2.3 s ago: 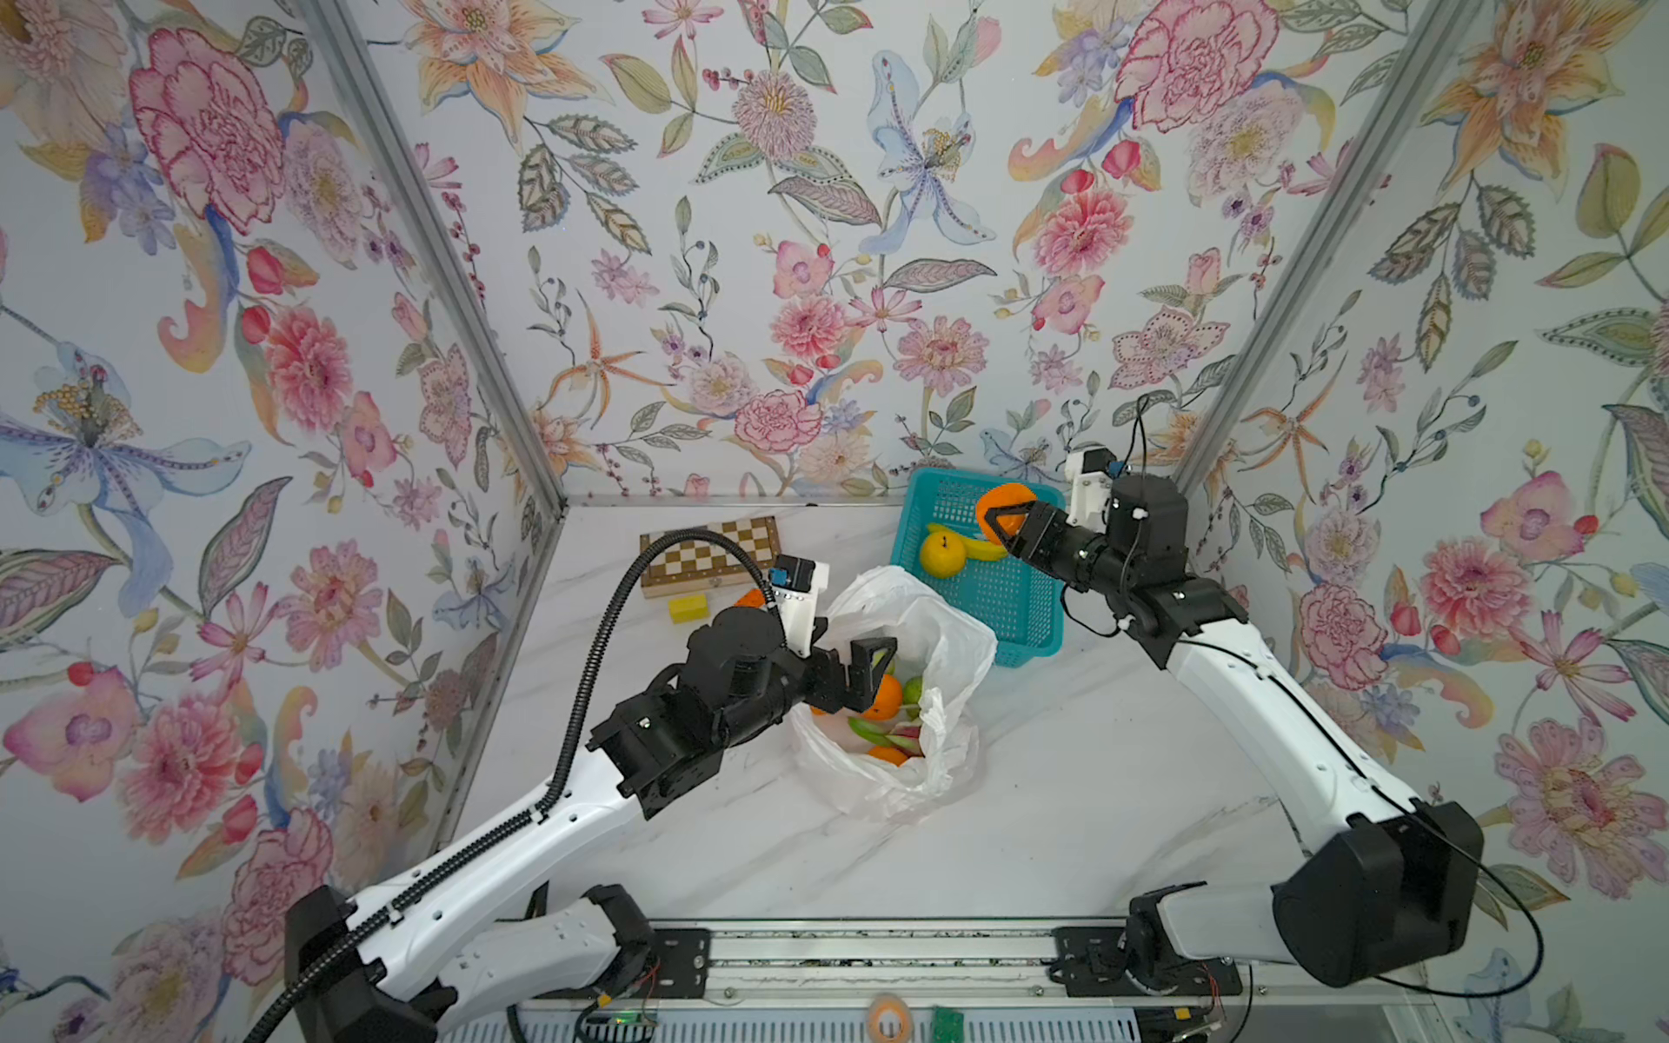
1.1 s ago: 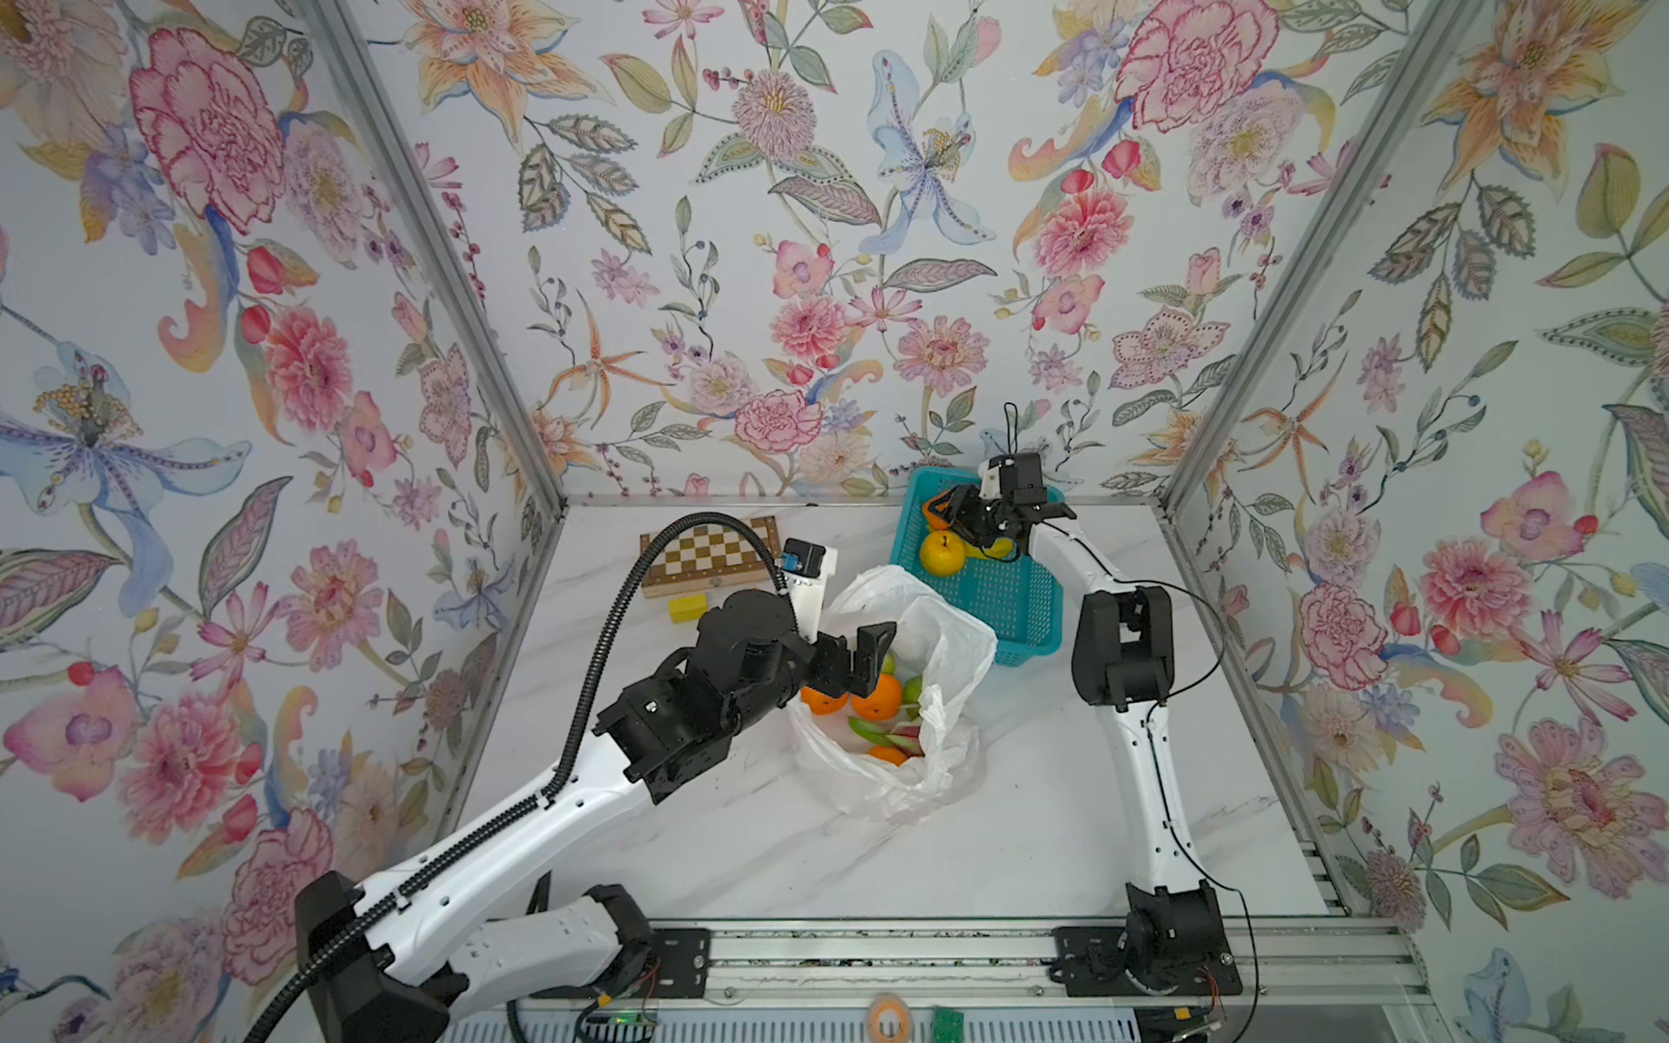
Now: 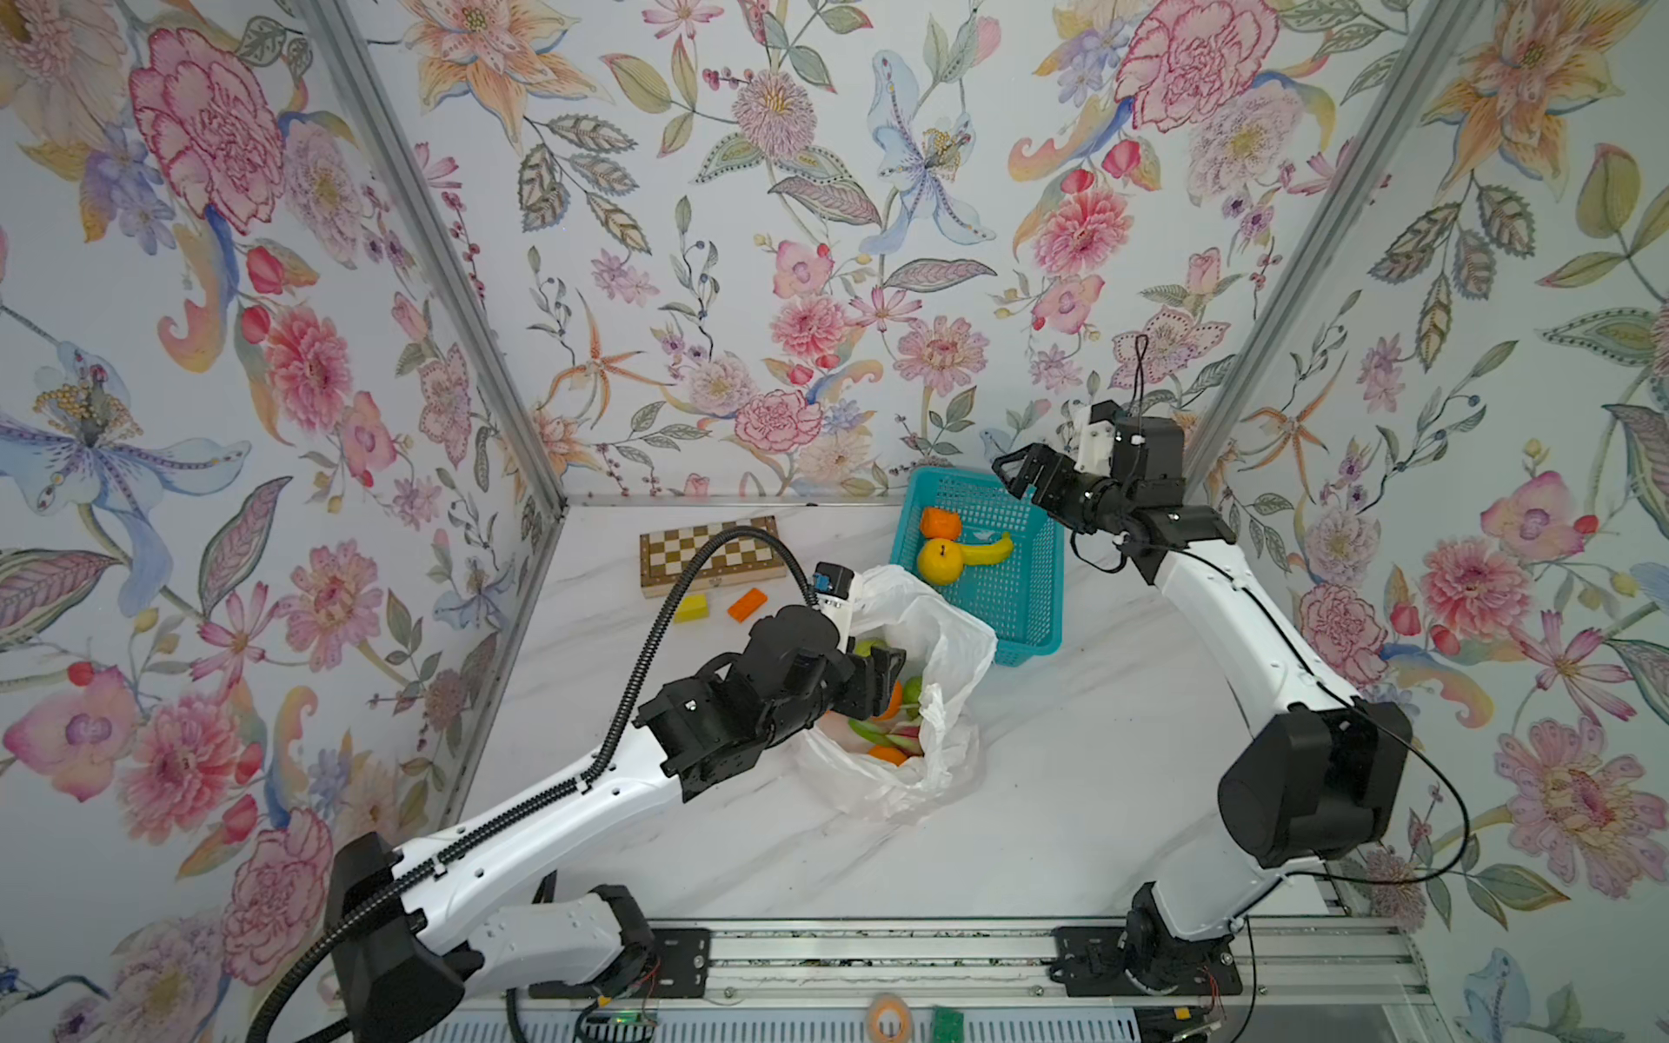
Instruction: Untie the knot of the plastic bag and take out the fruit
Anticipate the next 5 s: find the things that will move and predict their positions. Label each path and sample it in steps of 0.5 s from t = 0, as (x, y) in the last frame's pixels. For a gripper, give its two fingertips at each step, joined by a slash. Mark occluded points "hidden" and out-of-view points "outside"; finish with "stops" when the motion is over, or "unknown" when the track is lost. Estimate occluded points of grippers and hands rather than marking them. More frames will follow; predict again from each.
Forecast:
orange: (879, 696) hidden hidden hidden hidden hidden hidden hidden (884, 683) (906, 669) (935, 657)
robot's left gripper: (857, 644)/(905, 657) (850, 656)/(897, 667) (850, 686)/(893, 698) (874, 719)/(916, 739) (859, 689)/(908, 706) (852, 672)/(903, 685) (852, 683)/(893, 693) (858, 679)/(895, 687) (865, 671)/(901, 682) (882, 640)/(916, 660) (935, 640)/(961, 682)
robot's right gripper: (999, 465)/(1040, 488) (963, 571)/(1008, 580) (940, 683)/(988, 687) (941, 729)/(969, 733) (950, 754)/(968, 756) (945, 744)/(965, 745) (935, 724)/(977, 727) (942, 692)/(990, 697) (945, 680)/(995, 686) (959, 652)/(1007, 658) (949, 647)/(987, 647)

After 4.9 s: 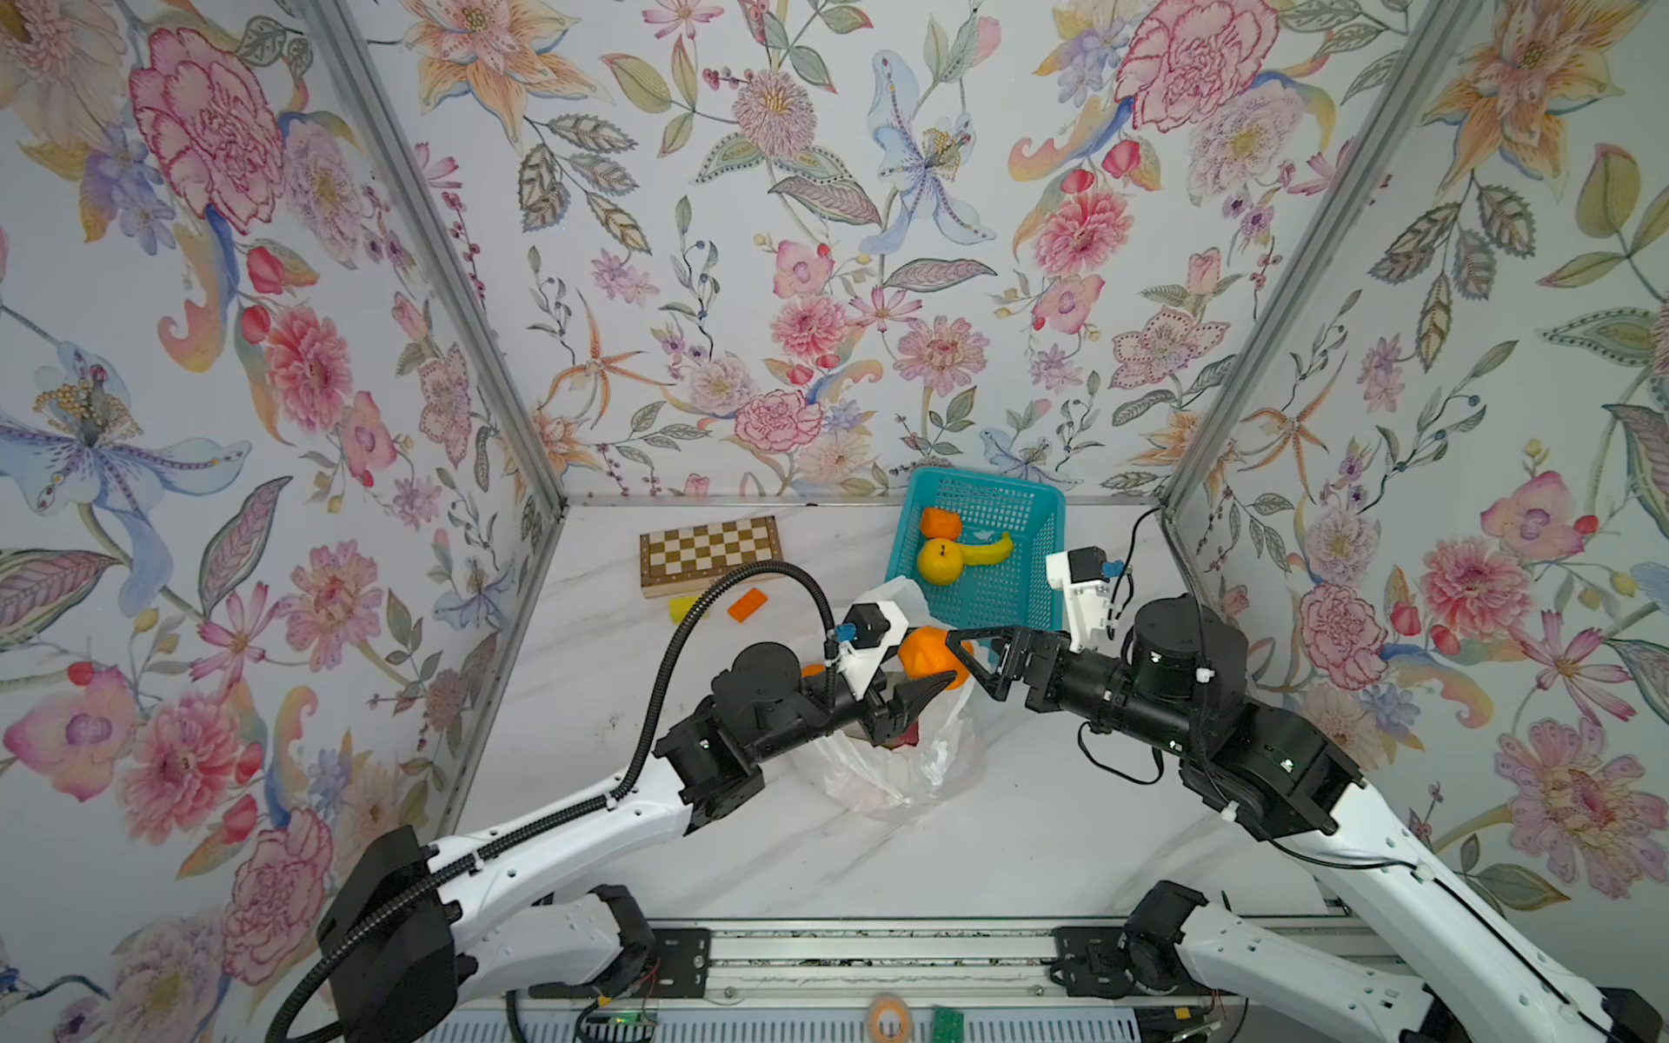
orange: (931, 657) (959, 653) (984, 629) (1007, 540) (993, 497) (985, 513) (981, 527) stops
robot's left gripper: (927, 636)/(954, 675) (958, 632)/(982, 679) (934, 602)/(986, 676) (876, 614)/(939, 666) (874, 624)/(938, 671) (867, 644)/(930, 690) (861, 639)/(925, 684) (854, 643)/(919, 687) (844, 655)/(904, 688) (830, 666)/(885, 687) (853, 680)/(894, 695)
robot's right gripper: (953, 644)/(992, 644) (952, 650)/(973, 650) (970, 631)/(990, 633) (1009, 524)/(1033, 534) (988, 483)/(1014, 494) (977, 497)/(1004, 506) (977, 514)/(1003, 523) (972, 498)/(1014, 514) (998, 443)/(1056, 455) (1029, 563)/(1087, 569) (962, 665)/(1016, 669)

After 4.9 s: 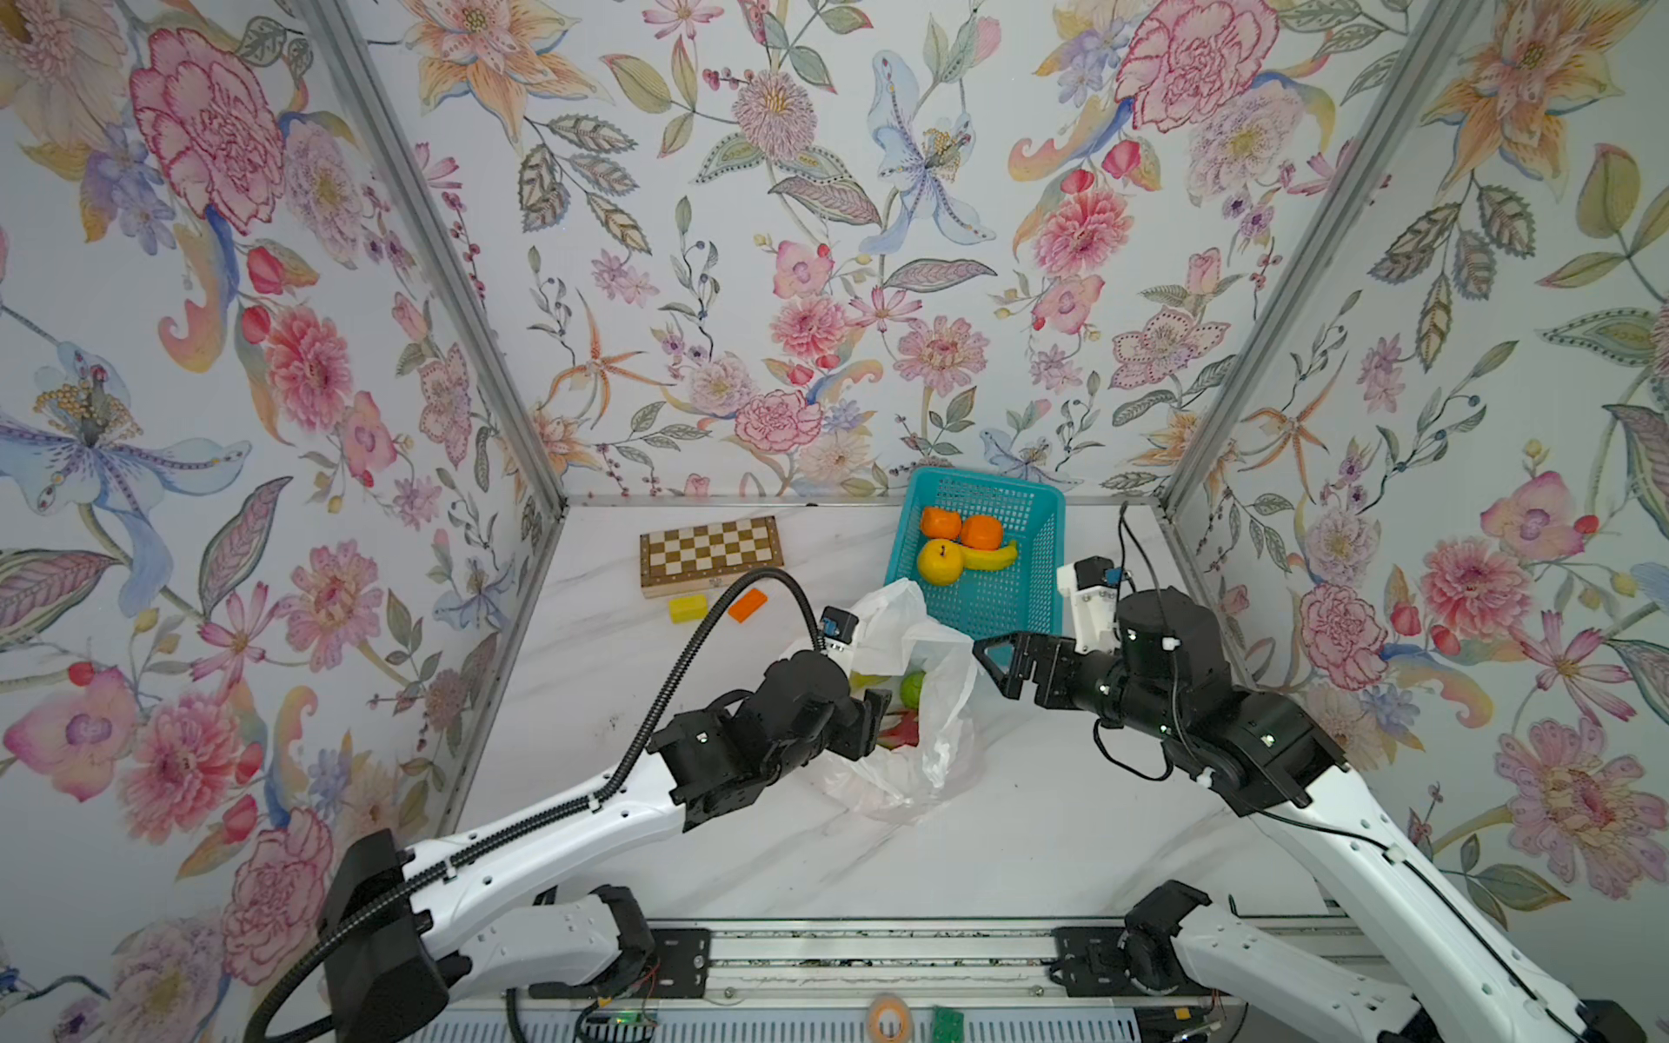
orange: hidden hidden hidden hidden (821, 704) (821, 704) hidden hidden (857, 627) (899, 623) (920, 624)
green apple: (907, 691) (907, 691) (897, 686) (880, 671) (876, 663) (874, 659) (878, 659) (882, 663) (884, 665) (884, 665) hidden
robot's left gripper: (846, 680)/(890, 697) (817, 725)/(850, 734) (794, 709)/(834, 716) (789, 677)/(838, 686) (799, 666)/(843, 675) (810, 668)/(843, 675) (814, 651)/(848, 658) (818, 635)/(852, 643) (843, 593)/(874, 611) (902, 588)/(921, 629) (934, 596)/(947, 645)
robot's right gripper: (978, 650)/(1031, 654) (926, 711)/(982, 710) (899, 728)/(953, 721) (902, 712)/(956, 708) (901, 712)/(956, 708) (903, 710)/(959, 707) (904, 693)/(962, 692) (921, 666)/(976, 669) (949, 620)/(993, 627) (936, 621)/(963, 623) (923, 628)/(938, 631)

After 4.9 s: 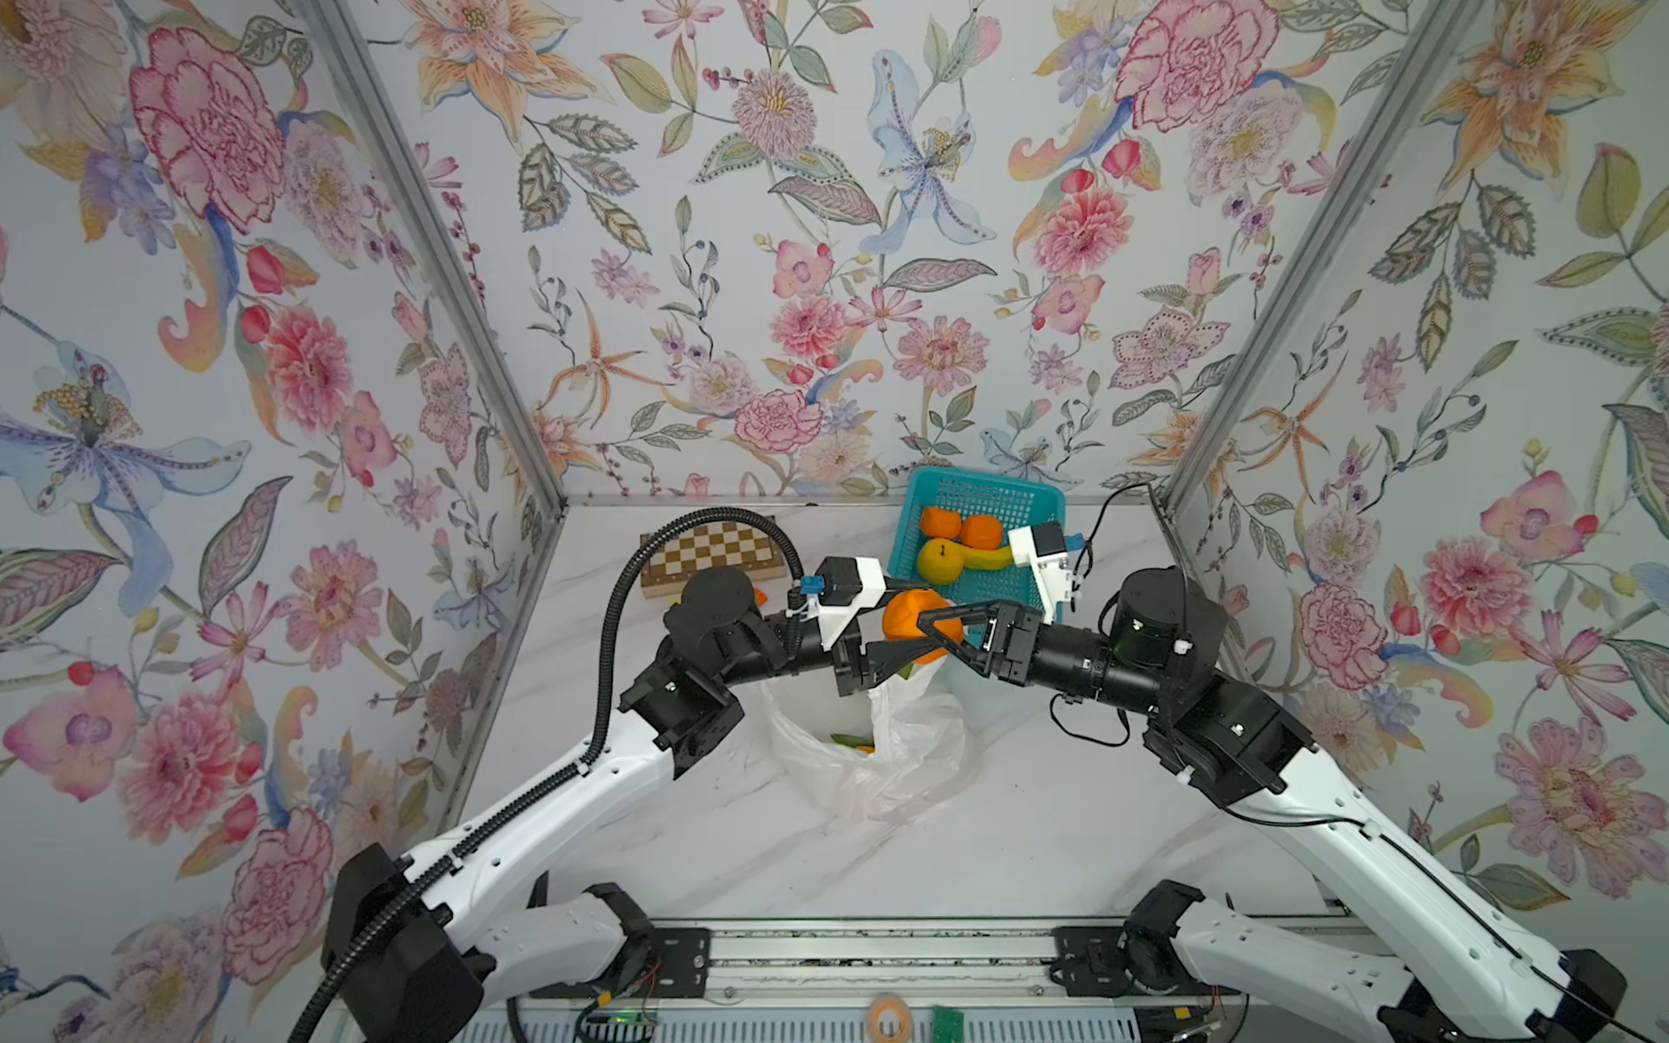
orange: (918, 623) (928, 625) (977, 567) (1019, 528) (1024, 519) (1016, 529) (1010, 547) (1013, 586) (1012, 615) stops
robot's left gripper: (928, 592)/(943, 640) (936, 593)/(953, 657) (869, 558)/(925, 619) (821, 575)/(890, 605) (828, 582)/(896, 608) (867, 574)/(930, 608) (872, 572)/(935, 608) (869, 572)/(932, 607) (811, 589)/(862, 601) (815, 640)/(850, 647) (882, 694)/(909, 705)
robot's right gripper: (926, 627)/(942, 629) (926, 629)/(938, 632) (973, 560)/(995, 568) (1013, 515)/(1044, 525) (1005, 508)/(1037, 514) (999, 522)/(1030, 525) (994, 539)/(1024, 542) (980, 559)/(1023, 562) (981, 508)/(1038, 512) (945, 580)/(999, 584) (908, 659)/(957, 664)

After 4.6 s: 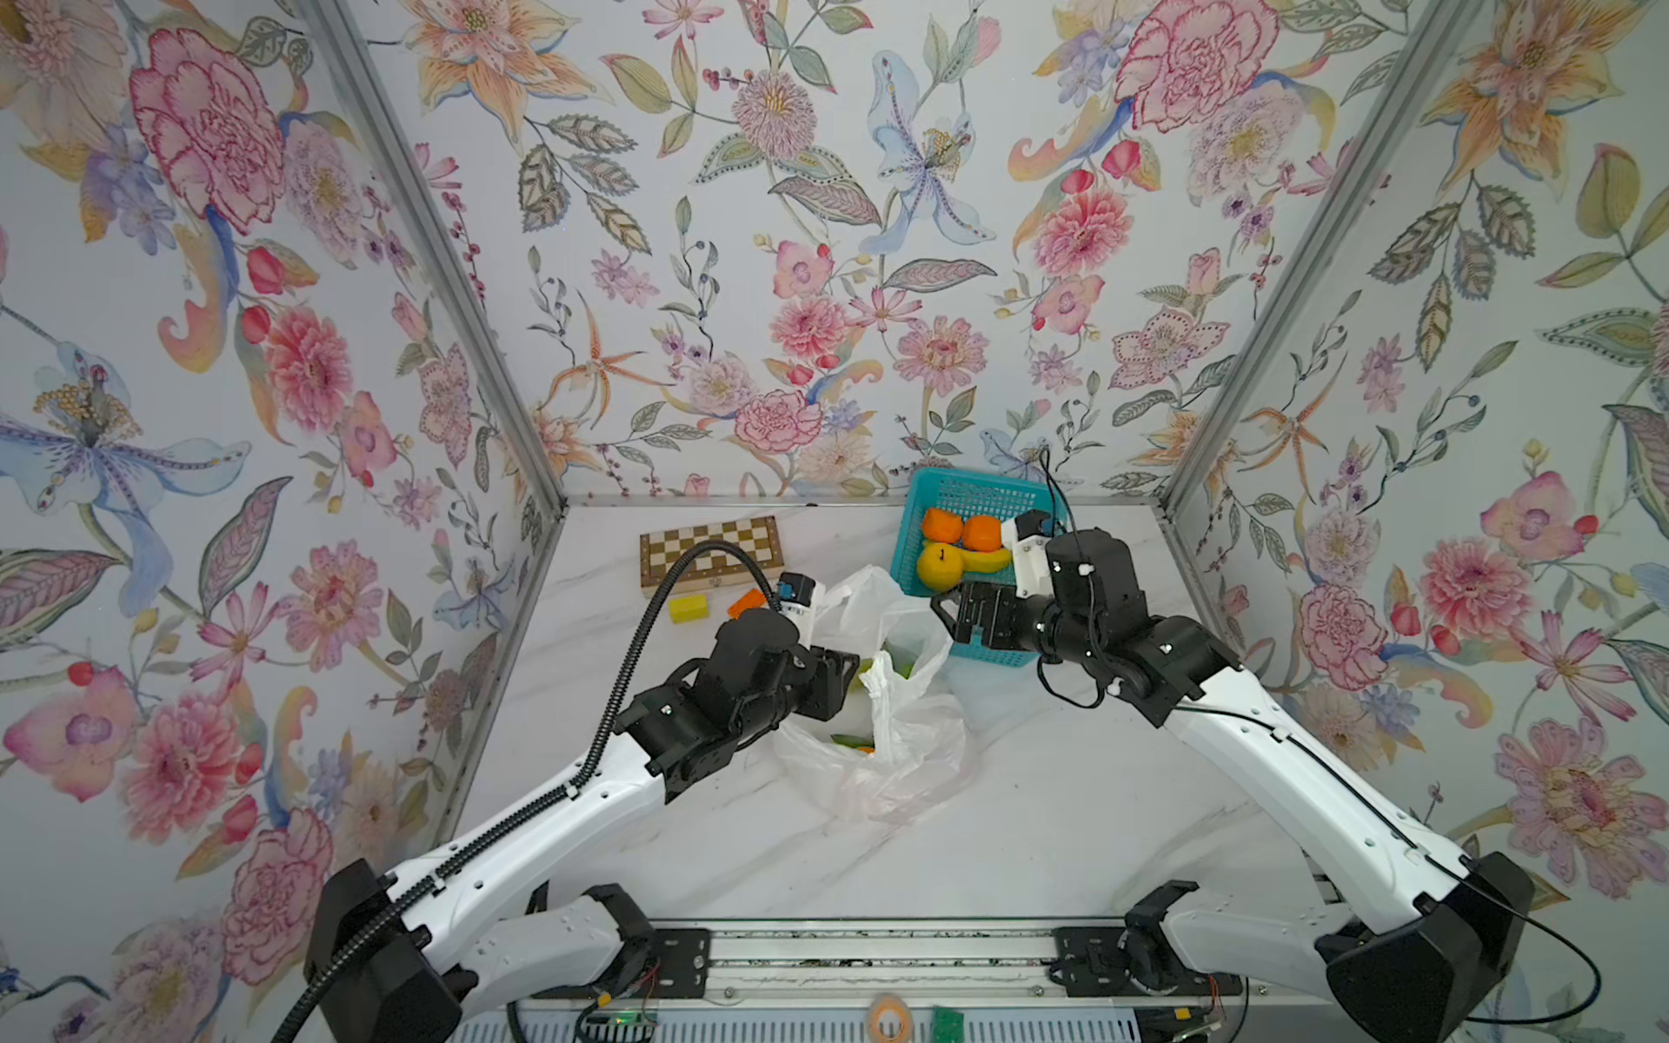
robot's left gripper: (825, 654)/(858, 661) (896, 710)/(924, 722) (887, 723)/(919, 738) (865, 689)/(894, 702) (859, 664)/(892, 676) (840, 655)/(884, 666) (859, 665)/(881, 670) (862, 652)/(881, 657) (856, 650)/(875, 655) (856, 655)/(875, 661) (906, 805)/(925, 821)
robot's right gripper: (935, 602)/(988, 606) (912, 668)/(952, 672) (950, 732)/(956, 733) (952, 733)/(958, 734) (933, 683)/(938, 683) (930, 682)/(935, 682) (931, 682)/(946, 685) (923, 673)/(969, 684) (923, 668)/(976, 681) (897, 661)/(952, 666) (959, 745)/(1006, 751)

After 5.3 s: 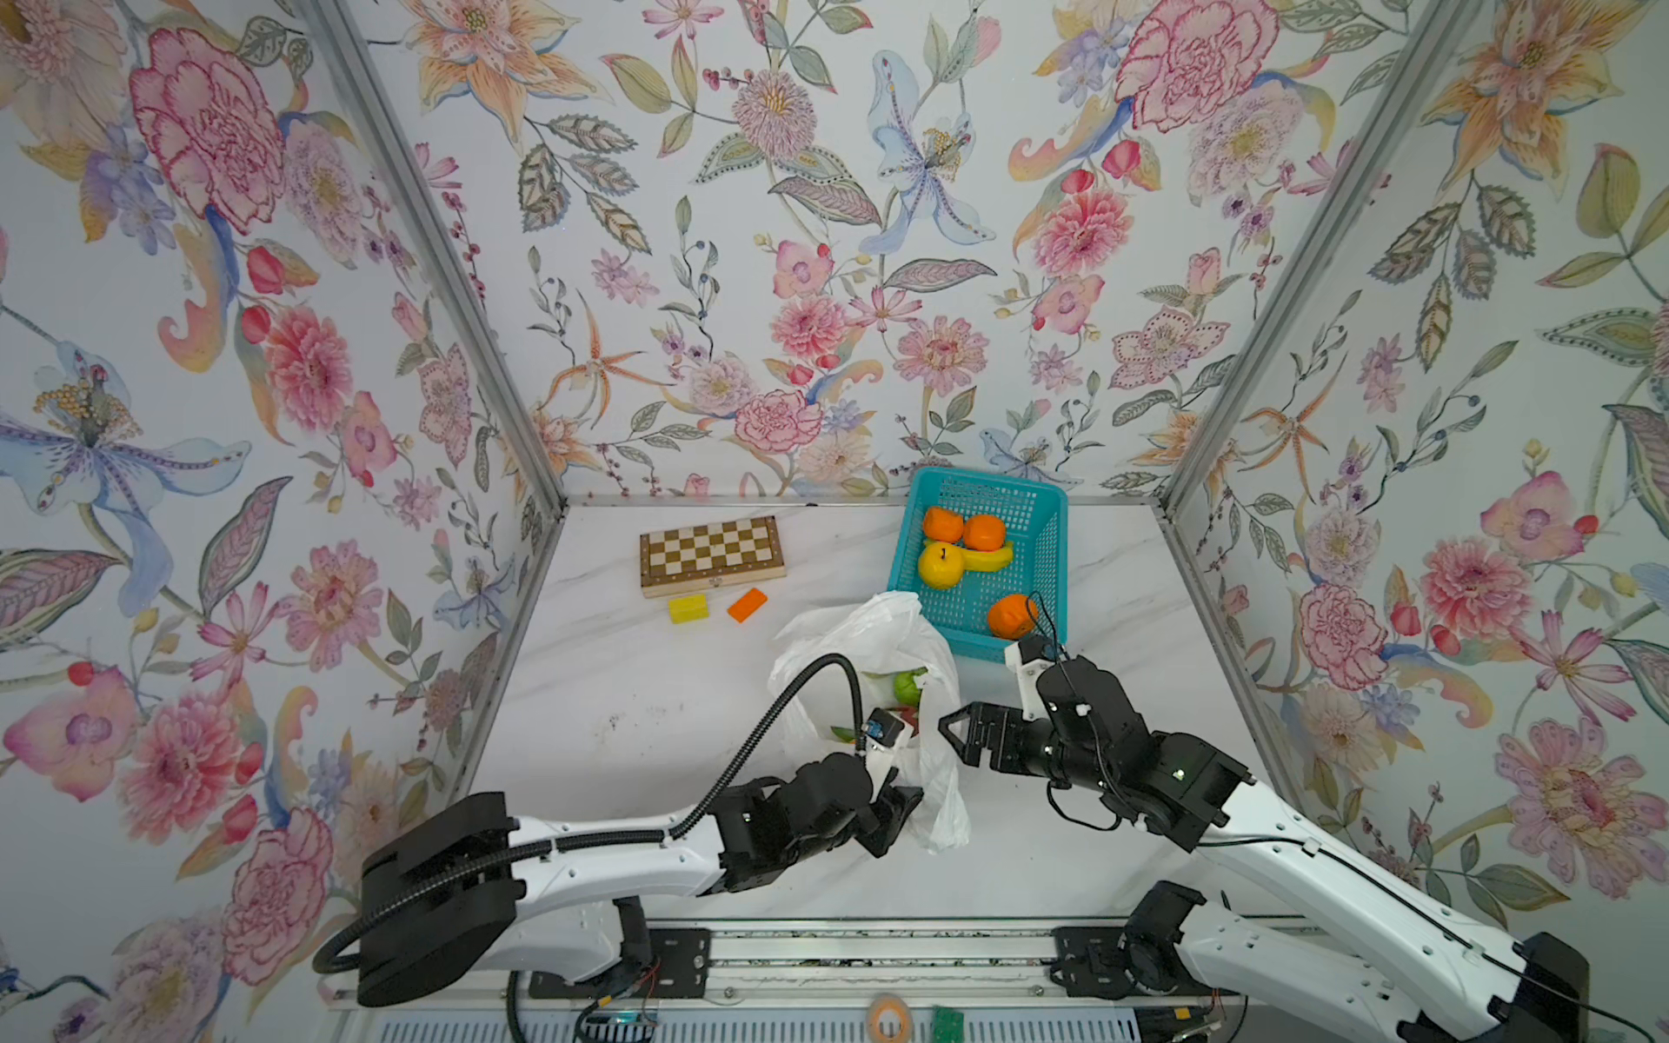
green apple: (905, 686) (902, 688) (902, 694) hidden hidden hidden hidden hidden hidden (887, 662) (913, 641)
robot's left gripper: (897, 773)/(922, 792) (871, 707)/(897, 721) (877, 687)/(905, 698) (887, 669)/(935, 681) (889, 668)/(932, 676) (874, 677)/(919, 686) (880, 675)/(913, 683) (874, 667)/(908, 677) (867, 673)/(899, 691) (873, 639)/(902, 670) (911, 620)/(935, 664)
robot's right gripper: (940, 724)/(989, 730) (936, 731)/(950, 733) (970, 746)/(972, 746) (969, 747)/(972, 747) (968, 745)/(972, 745) (970, 743)/(975, 744) (951, 723)/(993, 731) (933, 683)/(981, 693) (940, 652)/(988, 666) (938, 624)/(975, 631) (908, 649)/(928, 649)

